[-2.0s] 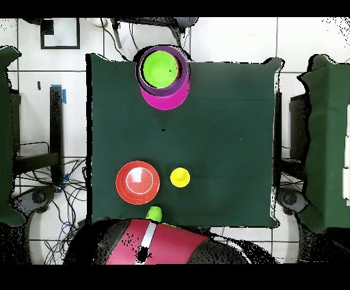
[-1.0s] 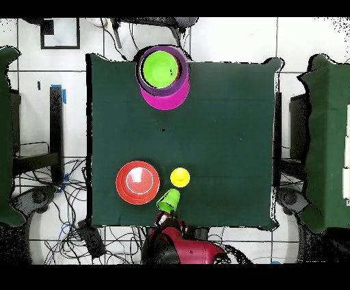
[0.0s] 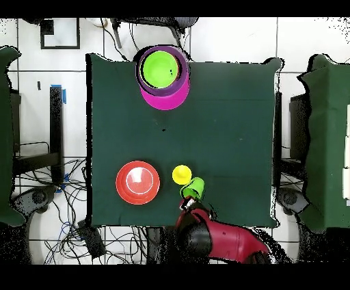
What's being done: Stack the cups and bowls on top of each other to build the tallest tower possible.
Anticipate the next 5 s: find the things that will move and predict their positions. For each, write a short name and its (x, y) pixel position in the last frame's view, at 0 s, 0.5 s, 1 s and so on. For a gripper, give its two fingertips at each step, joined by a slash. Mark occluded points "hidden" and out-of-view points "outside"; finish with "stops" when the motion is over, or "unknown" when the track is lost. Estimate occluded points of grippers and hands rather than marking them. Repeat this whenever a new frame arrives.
green cup: (193, 190) (203, 178) (209, 163) (208, 141) (200, 121) (195, 110) (196, 107) (195, 107) (194, 109) (198, 106) (199, 106)
gripper: (200, 199)/(200, 199) (210, 187)/(210, 187) (216, 171)/(216, 171) (215, 148)/(215, 148) (205, 126)/(205, 126) (201, 116)/(201, 116) (202, 114)/(202, 114) (201, 114)/(201, 114) (201, 115)/(201, 116) (200, 108)/(208, 115) (202, 105)/(210, 113)

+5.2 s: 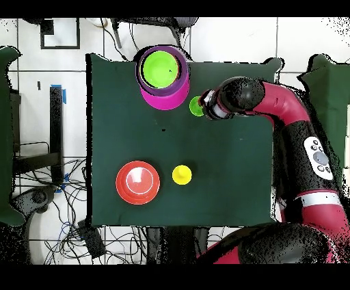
green cup: (199, 106) (199, 106) (199, 106) (199, 106) (199, 106) (198, 107) (199, 106) (202, 100) (200, 91) (192, 83) (191, 77)
gripper: (202, 106)/(210, 113) (204, 108)/(211, 115) (204, 110)/(211, 117) (202, 110)/(210, 117) (200, 110)/(208, 116) (203, 113)/(203, 113) (204, 112)/(204, 112) (210, 105)/(210, 105) (209, 96)/(209, 96) (199, 90)/(199, 90) (199, 83)/(199, 83)

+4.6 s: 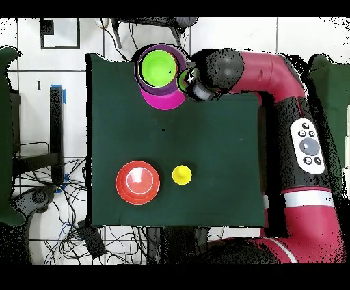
green cup: (190, 82) (191, 76) (196, 76) (199, 74) (201, 69) (198, 59) (188, 51) hidden hidden hidden hidden
gripper: (198, 88)/(198, 88) (200, 82)/(200, 82) (205, 83)/(205, 83) (208, 82)/(208, 82) (211, 76)/(211, 76) (208, 66)/(208, 66) (197, 56)/(197, 56) (190, 54)/(190, 54) (189, 52)/(189, 52) (180, 58)/(180, 58) (177, 59)/(177, 59)

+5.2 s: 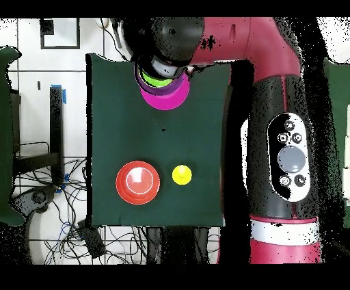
gripper: (176, 59)/(176, 59) (173, 56)/(173, 56) (164, 58)/(164, 58) (162, 61)/(162, 61) (168, 63)/(168, 63) (169, 65)/(169, 65) (162, 73)/(162, 73) (163, 74)/(163, 74) (168, 71)/(168, 71) (166, 71)/(166, 71) (165, 72)/(165, 72)

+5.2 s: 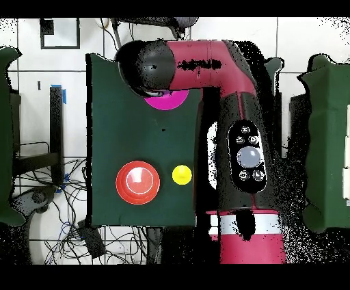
gripper: (165, 72)/(165, 72) (165, 73)/(165, 73) (168, 76)/(168, 76) (162, 74)/(174, 80) (160, 73)/(172, 80) (156, 71)/(168, 78) (154, 70)/(166, 77) (155, 67)/(167, 75) (161, 63)/(174, 72) (175, 80)/(187, 89) (188, 98)/(198, 107)

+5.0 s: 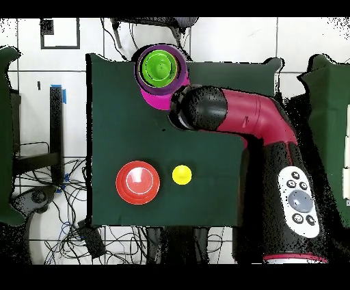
gripper: (188, 99)/(198, 107) (192, 117)/(201, 124) (193, 138)/(202, 145) (197, 158)/(206, 164) (193, 172)/(202, 178) (189, 181)/(198, 186) (191, 180)/(200, 186) (188, 182)/(197, 188) (181, 184)/(189, 189) (177, 191)/(186, 196) (177, 199)/(185, 204)

